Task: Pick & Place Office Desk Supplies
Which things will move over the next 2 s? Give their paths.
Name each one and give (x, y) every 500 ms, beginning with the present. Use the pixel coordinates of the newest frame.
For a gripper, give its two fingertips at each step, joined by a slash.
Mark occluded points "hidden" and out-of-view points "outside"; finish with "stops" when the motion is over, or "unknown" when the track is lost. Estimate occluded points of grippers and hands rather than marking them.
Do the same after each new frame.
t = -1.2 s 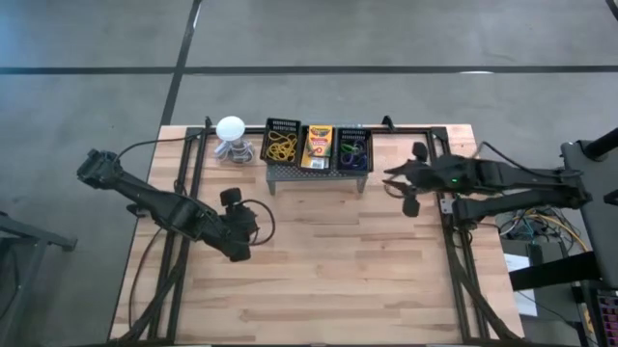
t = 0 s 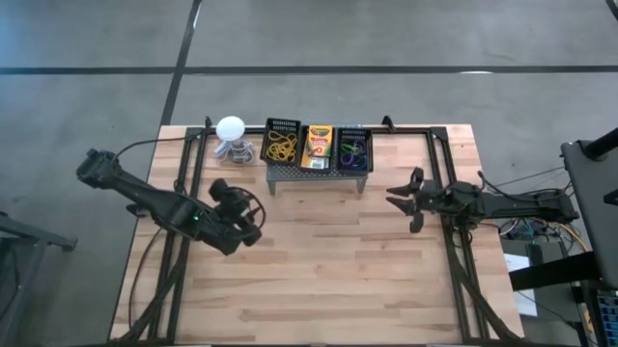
robot's left gripper: (256, 196)/(263, 206) (228, 177)/(234, 184) (239, 195)/(239, 205) (236, 190)/(236, 200) (238, 187)/(241, 196)

